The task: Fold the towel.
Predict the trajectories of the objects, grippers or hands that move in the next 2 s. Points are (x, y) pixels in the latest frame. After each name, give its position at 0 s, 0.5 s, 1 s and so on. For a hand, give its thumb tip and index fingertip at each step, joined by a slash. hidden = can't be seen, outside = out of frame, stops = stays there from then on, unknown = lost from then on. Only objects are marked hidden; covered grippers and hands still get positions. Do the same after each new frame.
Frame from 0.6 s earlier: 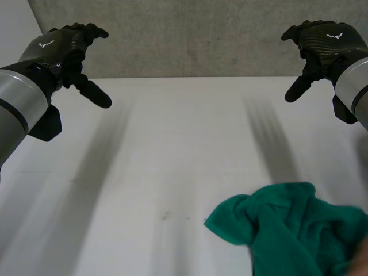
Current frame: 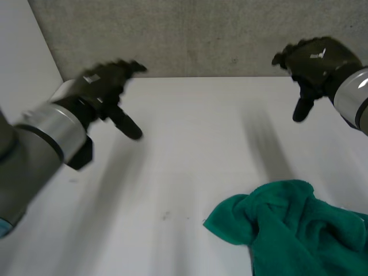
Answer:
green towel: (298, 233) (284, 185) (270, 137) (224, 87) (205, 148)
left robot hand: (139, 136)/(145, 70) (159, 110)/(165, 60) (179, 84)/(185, 51) (140, 112)/(146, 87) (134, 186)/(144, 145)
right robot hand: (297, 120)/(273, 63) (301, 99)/(282, 60) (305, 79)/(291, 56) (278, 85)/(263, 71) (263, 153)/(244, 124)

